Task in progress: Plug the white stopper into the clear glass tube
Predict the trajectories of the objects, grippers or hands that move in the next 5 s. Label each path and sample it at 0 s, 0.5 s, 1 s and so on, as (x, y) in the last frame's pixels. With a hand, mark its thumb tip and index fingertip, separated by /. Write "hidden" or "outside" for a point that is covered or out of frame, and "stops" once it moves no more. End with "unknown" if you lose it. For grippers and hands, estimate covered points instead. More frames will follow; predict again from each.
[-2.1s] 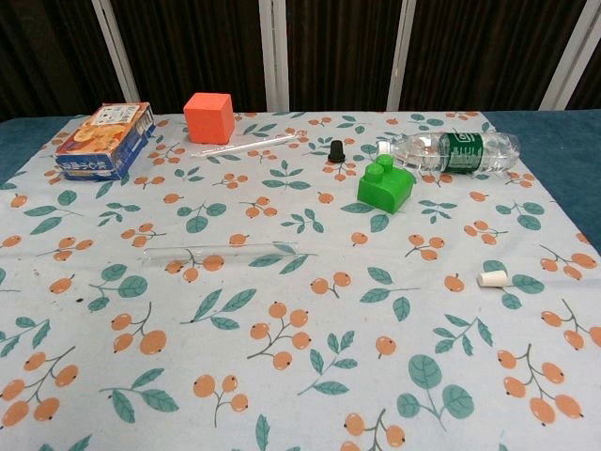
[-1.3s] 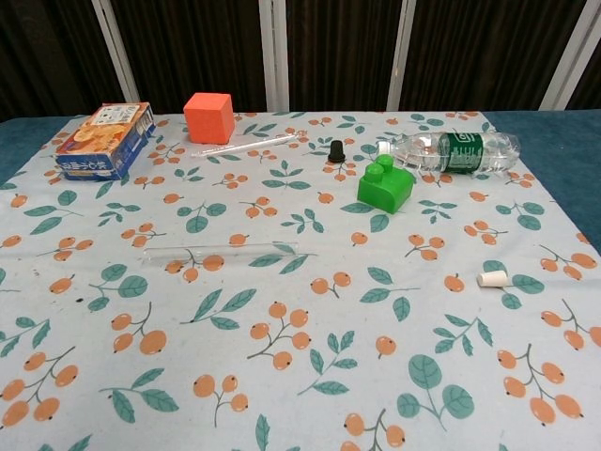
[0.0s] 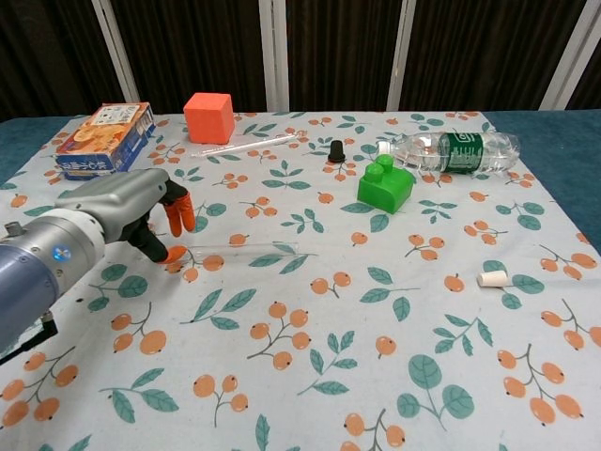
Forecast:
clear glass test tube: (221, 254) (221, 254) (220, 249) (224, 220) (229, 158) (224, 118) (220, 112) (217, 113) (211, 104) (205, 107) (197, 101)
left robot hand: (183, 250)/(191, 228) (207, 265)/(212, 243) (206, 260)/(212, 243) (208, 231)/(215, 216) (206, 170)/(215, 155) (195, 132)/(205, 117) (190, 126)/(200, 112) (188, 127)/(198, 112) (182, 117)/(193, 103) (177, 120)/(187, 106) (170, 116)/(179, 102)
right robot hand: outside outside outside outside outside outside (537, 281)/(518, 252) (516, 280)/(503, 255) (496, 276)/(485, 251) (507, 284)/(498, 257) (507, 293)/(497, 268)

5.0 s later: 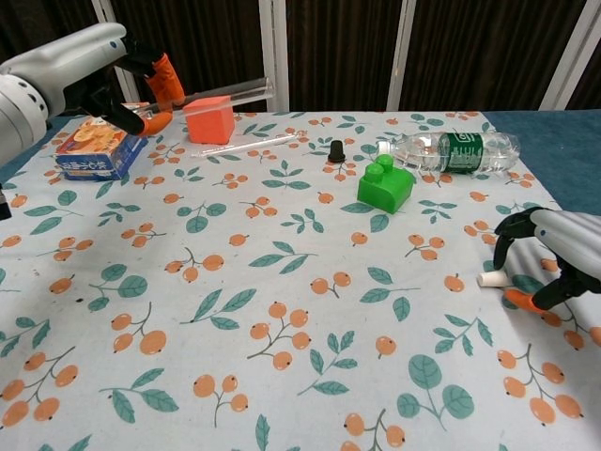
clear glass test tube: (197, 101) (197, 99) (198, 95) (199, 95) (200, 95) (207, 101) (243, 117) (285, 136) (300, 148) (309, 155) (315, 161)
white stopper: (492, 279) (492, 279) (492, 279) (492, 279) (492, 278) (494, 262) (495, 190) (493, 110) (438, 89) (421, 101) (414, 110)
left robot hand: (170, 116)/(179, 102) (170, 113)/(179, 99) (171, 108)/(180, 94) (172, 108)/(181, 94) (173, 109)/(182, 95) (179, 114)/(189, 100) (218, 133)/(227, 118) (265, 153)/(271, 138) (283, 164)/(287, 149) (291, 171)/(296, 157) (298, 177)/(302, 164)
right robot hand: (507, 293)/(497, 268) (502, 294)/(493, 269) (497, 296)/(489, 272) (495, 293)/(490, 271) (498, 289)/(493, 270) (498, 273)/(499, 254) (499, 202)/(501, 181) (495, 123)/(498, 100) (444, 101)/(439, 78) (428, 113)/(420, 90) (422, 122)/(414, 99)

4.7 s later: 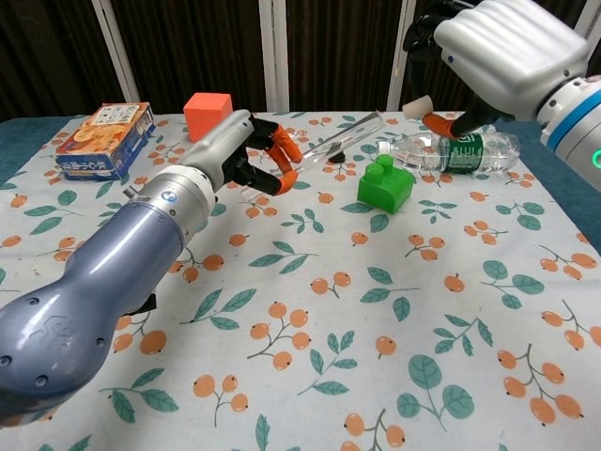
clear glass test tube: (312, 158) (316, 163) (322, 164) (327, 165) (327, 165) (327, 167) (326, 168) (329, 168) (331, 164) (323, 156) (298, 152)
white stopper: (418, 107) (412, 112) (408, 115) (408, 116) (407, 119) (401, 122) (396, 122) (399, 121) (403, 116) (397, 107) (372, 105)
left robot hand: (295, 174)/(300, 161) (300, 179)/(304, 166) (305, 181)/(309, 168) (310, 182)/(314, 169) (312, 182)/(315, 169) (313, 185)/(316, 171) (313, 185)/(316, 172) (316, 184)/(319, 171) (319, 180)/(322, 167) (311, 170)/(314, 157) (286, 166)/(290, 153)
right robot hand: (425, 118)/(417, 96) (420, 124)/(412, 101) (417, 126)/(409, 103) (417, 128)/(408, 106) (414, 131)/(407, 109) (410, 133)/(402, 110) (405, 133)/(395, 110) (406, 132)/(395, 110) (407, 131)/(386, 94) (415, 131)/(388, 79) (436, 125)/(410, 68)

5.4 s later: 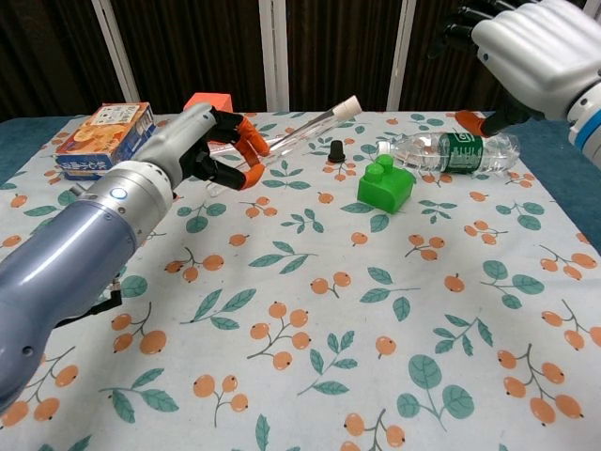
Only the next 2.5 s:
clear glass test tube: (273, 153) (246, 194) (240, 235) (241, 249) (239, 253) (240, 254)
white stopper: (347, 109) (321, 166) (317, 225) (320, 250) stops
left robot hand: (260, 167)/(266, 154) (234, 206)/(240, 193) (229, 243)/(236, 230) (231, 254)/(238, 238) (227, 260)/(235, 236) (213, 221)/(219, 177)
right robot hand: (457, 116)/(432, 55) (472, 94)/(449, 31) (476, 87)/(453, 23) (474, 90)/(450, 25) (472, 95)/(450, 30) (497, 88)/(475, 14)

